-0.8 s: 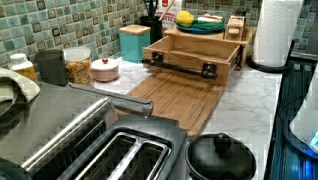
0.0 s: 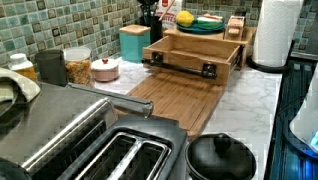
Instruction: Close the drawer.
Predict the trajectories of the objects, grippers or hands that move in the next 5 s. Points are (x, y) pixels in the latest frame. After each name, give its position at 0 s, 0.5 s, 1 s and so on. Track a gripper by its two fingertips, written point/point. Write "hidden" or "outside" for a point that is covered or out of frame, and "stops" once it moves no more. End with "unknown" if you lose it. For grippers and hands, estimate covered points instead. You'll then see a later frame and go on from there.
wooden drawer with black handle: (191, 59) (191, 59) (191, 59) (191, 59) (191, 59) (191, 59) (192, 58) (196, 55) (202, 48) (206, 45) (207, 44)
black robot gripper: (152, 28)/(154, 28) (156, 44)/(159, 43) (160, 58)/(163, 57) (162, 69)/(165, 68) (166, 76)/(169, 75) (163, 76)/(166, 75) (167, 77)/(170, 76) (174, 74)/(176, 73) (185, 64)/(187, 64) (191, 58)/(193, 58) (192, 57)/(194, 56)

